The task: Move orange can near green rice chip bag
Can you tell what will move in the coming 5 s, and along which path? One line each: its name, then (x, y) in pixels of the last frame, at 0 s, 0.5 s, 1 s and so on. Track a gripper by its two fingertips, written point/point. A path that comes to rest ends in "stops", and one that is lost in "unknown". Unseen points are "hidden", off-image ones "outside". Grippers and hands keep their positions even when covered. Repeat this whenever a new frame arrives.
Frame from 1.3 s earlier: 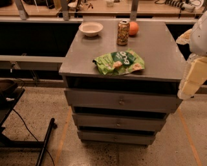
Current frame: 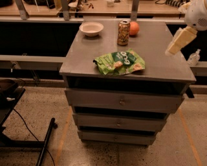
orange can: (123, 33) (123, 33) (123, 33) (123, 33) (123, 33) (123, 33) (123, 33) (123, 33) (123, 33) (122, 33) (119, 35)
robot gripper: (168, 53)/(179, 10) (148, 34)/(167, 4) (136, 24)/(153, 13) (130, 22)/(146, 16) (128, 22)/(143, 17) (123, 29)/(143, 21) (119, 37)/(141, 23) (116, 37)/(138, 22) (113, 34)/(134, 19) (110, 30)/(125, 20) (111, 29)/(116, 23)

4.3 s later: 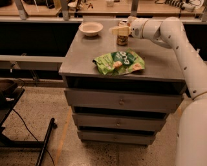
orange can: (123, 33) (120, 34) (119, 35) (121, 34) (120, 39) (112, 44) (109, 46) (110, 46) (111, 46) (112, 48) (111, 48)
green rice chip bag: (119, 63) (119, 63) (119, 63) (119, 63) (119, 63) (120, 66) (120, 67) stops
robot gripper: (110, 30)/(128, 18) (111, 29)/(119, 22) (112, 29)/(117, 23) (114, 27)/(118, 21) (113, 33)/(117, 27) (103, 39)/(108, 31) (100, 41)/(105, 32) (101, 41)/(106, 31) (101, 41)/(107, 30) (107, 34)/(114, 24) (110, 30)/(120, 18)

